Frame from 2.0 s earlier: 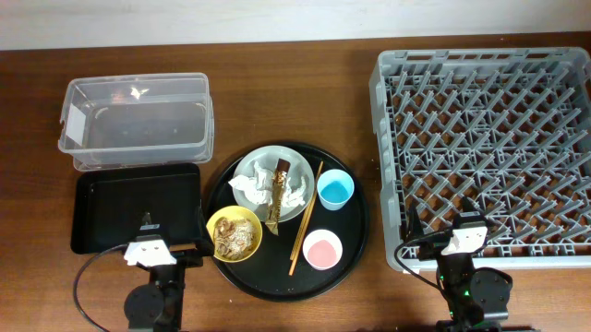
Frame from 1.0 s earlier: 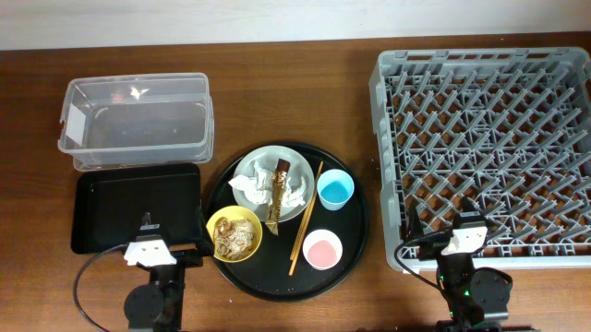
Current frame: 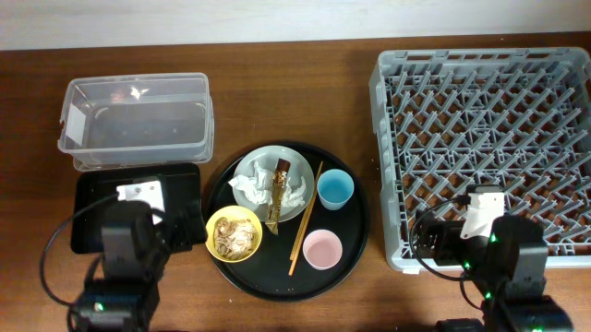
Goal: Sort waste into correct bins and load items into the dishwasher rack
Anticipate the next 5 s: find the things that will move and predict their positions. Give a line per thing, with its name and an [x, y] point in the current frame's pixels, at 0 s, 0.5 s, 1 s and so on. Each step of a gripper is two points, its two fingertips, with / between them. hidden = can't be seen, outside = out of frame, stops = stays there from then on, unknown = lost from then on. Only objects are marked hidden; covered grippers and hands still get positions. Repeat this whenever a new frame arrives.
brown and gold wrapper: [277, 196] [277, 196] [279, 198] [283, 196] hidden [172, 123] [172, 123] [176, 121] [182, 120] stops
large crumpled white napkin: [253, 185] [253, 185] hidden hidden [256, 185] [256, 185] [252, 155] [224, 143] [191, 136] [171, 133] [171, 133]
small crumpled white napkin: [294, 193] [294, 193] [294, 193] [296, 192] [296, 192] [296, 192] [296, 192] hidden hidden [251, 180] [177, 132]
robot's left gripper: [147, 213]/[197, 204] [165, 178]/[214, 173] [266, 199]/[292, 206] [268, 189]/[268, 189] [171, 113]/[172, 113] [230, 160]/[259, 161] [256, 182]/[256, 182] [146, 107]/[173, 100] [266, 174]/[290, 179] [248, 169]/[248, 169] [150, 104]/[176, 97]

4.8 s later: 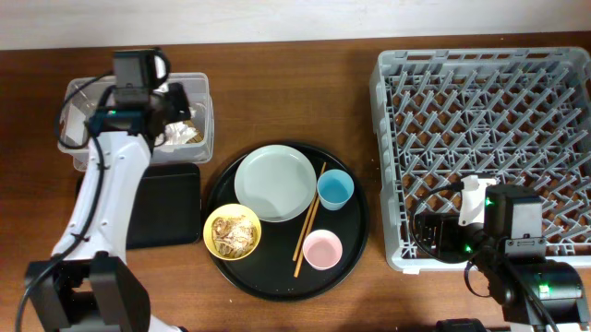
blue cup: [335, 189] [335, 189] [335, 189] [311, 146] [322, 139] [357, 161] [366, 165] [370, 166] [370, 168] [428, 166] [523, 165]
robot's left gripper: [174, 101]/[174, 101] [180, 127]/[207, 122] [305, 159]/[330, 167] [310, 166]/[310, 166] [326, 144]/[326, 144] [346, 158]/[346, 158] [362, 166]/[362, 166] [363, 166]/[363, 166] [357, 164]/[364, 163] [248, 169]/[272, 164] [192, 156]/[220, 149]
robot's right gripper: [417, 220]/[466, 219] [417, 220]/[466, 220] [417, 220]/[466, 220] [426, 216]/[477, 220] [374, 192]/[395, 175] [373, 188]/[377, 166] [373, 187]/[377, 165] [374, 184]/[377, 167] [374, 182]/[376, 169] [396, 187]/[415, 186] [521, 161]/[546, 177]

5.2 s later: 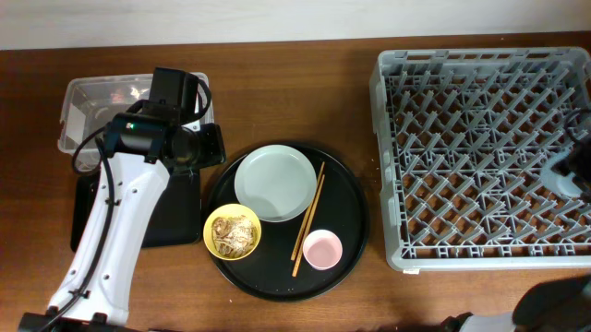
blue cup: [561, 175] [551, 199] [547, 208] stops
pink cup: [322, 249] [322, 249] [322, 249] [322, 249] [317, 232] [297, 167] [300, 133] [319, 145] [339, 157] [341, 156] [393, 160]
robot's left gripper: [191, 157]/[220, 150] [191, 157]/[220, 151] [197, 159]/[228, 153] [271, 208]/[300, 214] [293, 234]/[312, 240] [297, 214]/[297, 214] [285, 135]/[285, 135] [312, 150]/[312, 150] [326, 154]/[326, 154] [326, 154]/[326, 154] [260, 173]/[279, 168]
robot's right gripper: [557, 173]/[579, 192] [547, 189]/[572, 216] [524, 158]/[550, 185] [431, 152]/[469, 159] [432, 152]/[471, 159] [441, 152]/[481, 161] [377, 162]/[394, 159] [348, 176]/[348, 161] [349, 170]/[343, 155] [344, 170]/[339, 159] [401, 161]/[418, 162]

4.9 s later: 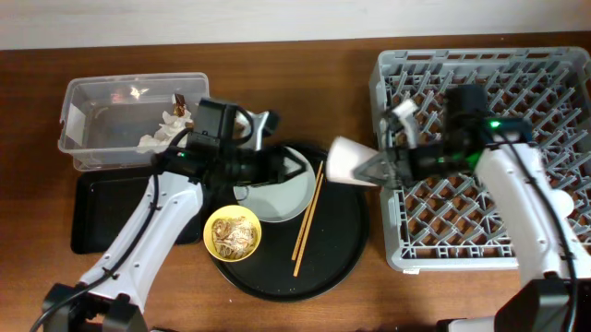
pink cup: [355, 162] [549, 150] [533, 168] [517, 185] hidden hidden hidden hidden hidden hidden hidden
yellow bowl: [233, 233] [233, 233] [233, 233] [233, 233] [233, 233] [236, 233] [230, 231] [177, 195] [163, 180] [156, 171] [151, 166]
beige food scraps: [234, 236] [234, 236] [234, 236] [234, 236] [234, 236] [237, 236] [231, 234] [178, 199] [154, 203] [157, 210] [158, 209]
robot's left gripper: [291, 170]/[307, 167] [218, 169]/[242, 164] [216, 169]/[243, 164] [200, 187]/[228, 182] [225, 205]/[252, 203] [260, 228]/[267, 228] [258, 235]/[258, 235] [210, 182]/[210, 182] [160, 169]/[160, 169] [150, 162]/[150, 162] [143, 161]/[143, 161]
robot's right gripper: [358, 174]/[368, 169] [535, 147]/[560, 163] [505, 165]/[546, 191] [447, 145]/[483, 160] [392, 160]/[437, 158] [393, 163]/[439, 161] [394, 165]/[439, 163] stops

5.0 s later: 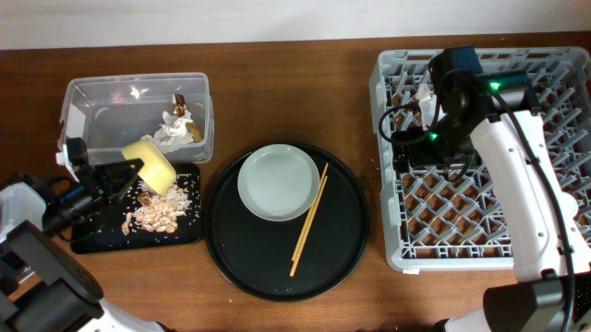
yellow bowl: [151, 166] [192, 163] [234, 169] [275, 174] [293, 176] [294, 176] [386, 94] [509, 85] hidden [501, 122] [501, 122]
robot's left gripper: [143, 161]/[143, 161] [183, 160]/[183, 160] [302, 176]/[302, 176] [284, 178]/[298, 183] [141, 183]/[184, 172] stops
robot's right gripper: [396, 167]/[442, 165] [396, 167]/[442, 165] [396, 169]/[443, 167] [395, 167]/[443, 165] [317, 160]/[352, 153] [319, 177]/[321, 176] [376, 117]/[376, 117] outside [539, 106]/[540, 106] [495, 122]/[531, 129] [318, 182]/[352, 184]

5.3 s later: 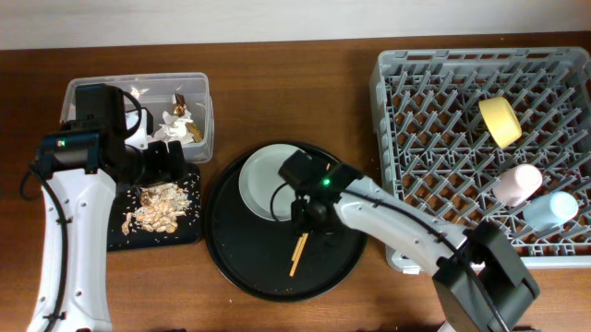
wooden chopstick: [309, 226] [311, 227] [320, 230] [335, 217] [393, 169] [402, 182] [405, 186] stops
wooden chopstick: [310, 212] [311, 212] [312, 212] [313, 212] [313, 212] [313, 212] [313, 212] [315, 213] [359, 182] [397, 173] [403, 187]
robot's right gripper: [301, 229]/[330, 228] [302, 240]/[331, 242] [315, 241]/[335, 244] [322, 241]/[322, 241] [411, 182]/[412, 182] [401, 169]/[417, 168] [303, 221]/[323, 219] [312, 230]/[325, 231] [347, 209]/[348, 209] [409, 189]/[409, 189] [378, 150]/[396, 147]

